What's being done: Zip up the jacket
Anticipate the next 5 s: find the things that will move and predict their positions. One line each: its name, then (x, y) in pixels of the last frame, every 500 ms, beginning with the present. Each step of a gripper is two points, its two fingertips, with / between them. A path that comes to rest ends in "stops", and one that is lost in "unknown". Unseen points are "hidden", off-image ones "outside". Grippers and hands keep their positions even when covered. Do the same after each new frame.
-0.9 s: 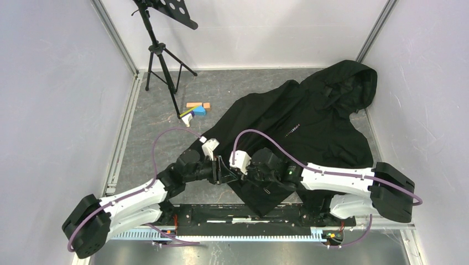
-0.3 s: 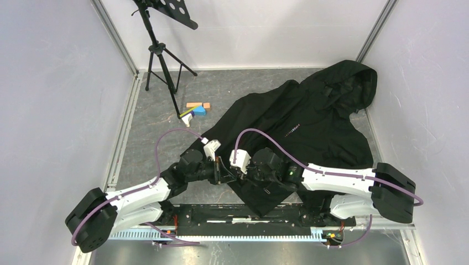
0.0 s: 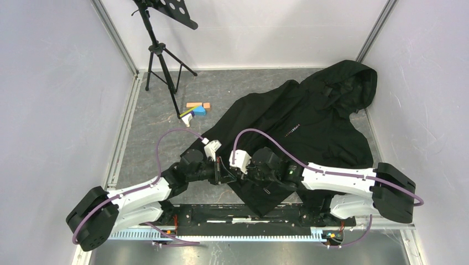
robot's left gripper: (236, 178)/(236, 178) (236, 178)/(236, 178) (236, 178)/(236, 178) (236, 178)/(236, 178) (236, 179)/(236, 179) (236, 178)/(236, 178) (237, 176)/(237, 176) (236, 174)/(236, 174) (230, 178)/(230, 178) (226, 181)/(226, 181) (223, 182)/(223, 182)
robot's right gripper: (242, 174)/(242, 173) (242, 177)/(243, 171) (241, 175)/(243, 167) (241, 170)/(242, 167) (241, 175)/(242, 169) (240, 172)/(240, 172) (243, 168)/(243, 168) (245, 162)/(245, 162) (261, 150)/(261, 150) (302, 121)/(302, 121) (333, 95)/(333, 95)

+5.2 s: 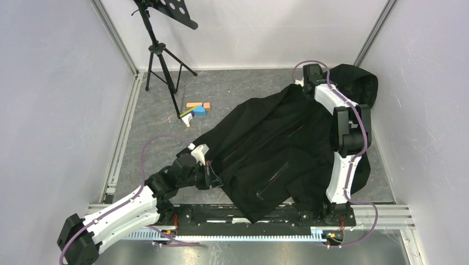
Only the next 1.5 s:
robot's left gripper: (222, 183)/(222, 183) (213, 182)/(223, 181) (196, 158)/(212, 156) (165, 121)/(184, 126)
robot's right gripper: (342, 93)/(342, 93) (331, 95)/(343, 79) (305, 110)/(330, 103) (345, 105)/(379, 99)

